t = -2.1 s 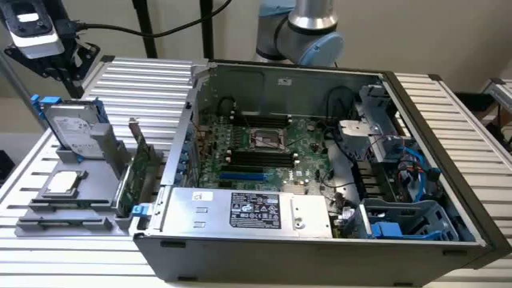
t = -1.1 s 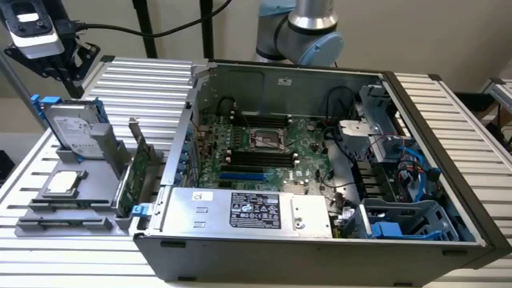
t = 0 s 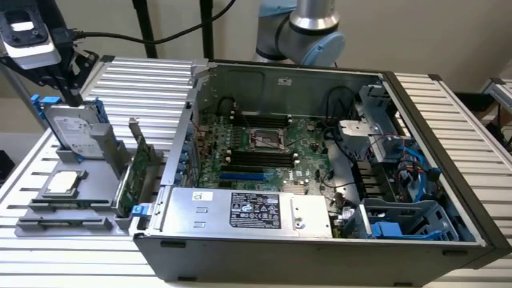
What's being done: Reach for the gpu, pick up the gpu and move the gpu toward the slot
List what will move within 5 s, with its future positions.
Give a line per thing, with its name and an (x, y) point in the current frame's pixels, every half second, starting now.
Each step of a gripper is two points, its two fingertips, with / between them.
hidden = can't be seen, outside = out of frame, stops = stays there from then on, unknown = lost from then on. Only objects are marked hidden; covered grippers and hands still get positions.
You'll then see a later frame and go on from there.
black two-finger gripper: (72, 104)/(78, 103) (77, 111)/(83, 110) (87, 117)/(92, 115) (98, 122)/(103, 120) (99, 125)/(105, 124) (101, 129)/(107, 127) (103, 132)/(109, 131) (102, 133)/(111, 132) (100, 133)/(114, 132) (97, 133)/(117, 132) (95, 134)/(119, 133)

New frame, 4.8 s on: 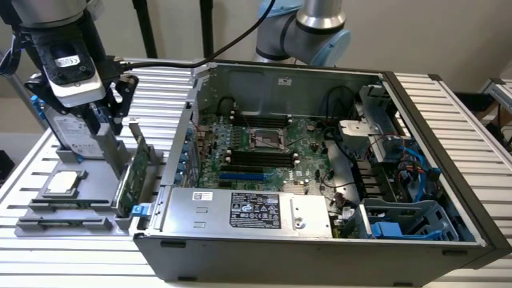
black two-finger gripper: (95, 133)/(118, 132) (96, 135)/(119, 134) (99, 138)/(121, 138) (102, 142)/(123, 142) (103, 146)/(125, 145) (104, 150)/(126, 149) (106, 154)/(127, 153) (108, 158)/(129, 158) (110, 162)/(130, 162) (111, 165)/(132, 164) (113, 168)/(134, 167)

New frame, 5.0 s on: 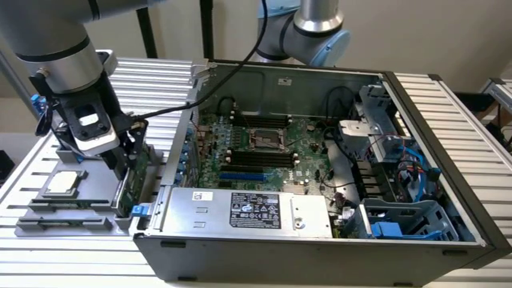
black two-finger gripper: (113, 168)/(134, 167) (114, 170)/(134, 169) (115, 172)/(135, 171) (115, 173)/(136, 173) (117, 175)/(136, 174) (119, 176)/(135, 175) stops

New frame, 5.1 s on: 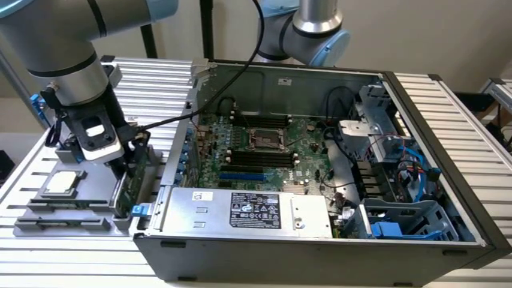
green graphics card: (130, 175) (129, 174) (129, 173) (127, 170) (124, 164) (121, 158) (118, 151) (117, 141) (116, 133) (118, 122) (124, 114)
black two-finger gripper: (121, 176)/(131, 174) (120, 174)/(130, 173) (119, 172)/(129, 171) (117, 168)/(128, 167) (115, 162)/(125, 160) (112, 155)/(123, 153) (109, 148)/(120, 146) (108, 138)/(119, 136) (107, 128)/(119, 126) (109, 117)/(121, 115) (116, 108)/(129, 106)

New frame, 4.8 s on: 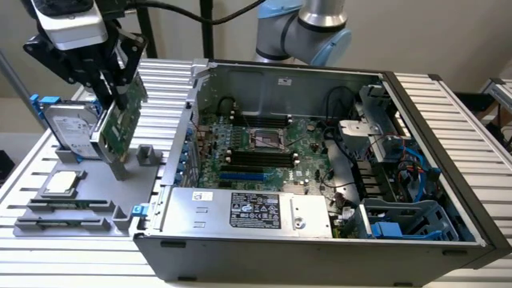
green graphics card: (118, 115) (133, 113) (148, 110) (163, 108) (177, 106) (192, 105) (207, 104) (222, 104) (237, 103) (251, 104) (263, 105)
black two-finger gripper: (110, 110)/(122, 108) (125, 105)/(138, 103) (140, 100)/(153, 99) (155, 95)/(169, 94) (170, 90)/(184, 90) (185, 88)/(200, 88) (201, 89)/(215, 89) (216, 90)/(231, 90) (232, 91)/(246, 91) (245, 92)/(260, 92) (257, 93)/(271, 94)

